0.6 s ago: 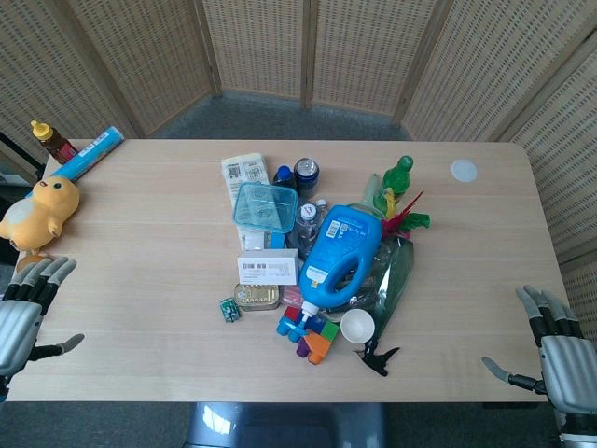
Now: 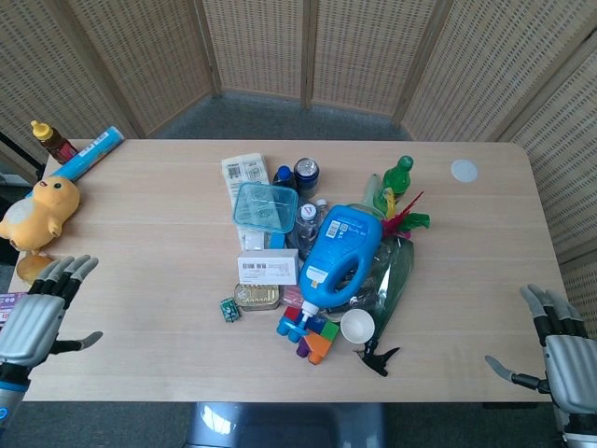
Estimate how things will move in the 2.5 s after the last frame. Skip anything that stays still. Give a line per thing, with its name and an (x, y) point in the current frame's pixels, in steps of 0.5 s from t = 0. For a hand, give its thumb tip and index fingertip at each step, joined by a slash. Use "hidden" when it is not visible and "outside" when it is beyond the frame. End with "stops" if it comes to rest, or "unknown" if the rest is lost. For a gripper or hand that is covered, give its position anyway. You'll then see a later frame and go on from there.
left robot hand: (102, 333)/(97, 260) (180, 310)/(200, 242) (228, 305)/(261, 248) (244, 298)/(274, 245) (251, 292)/(277, 250) (252, 284)/(279, 243)

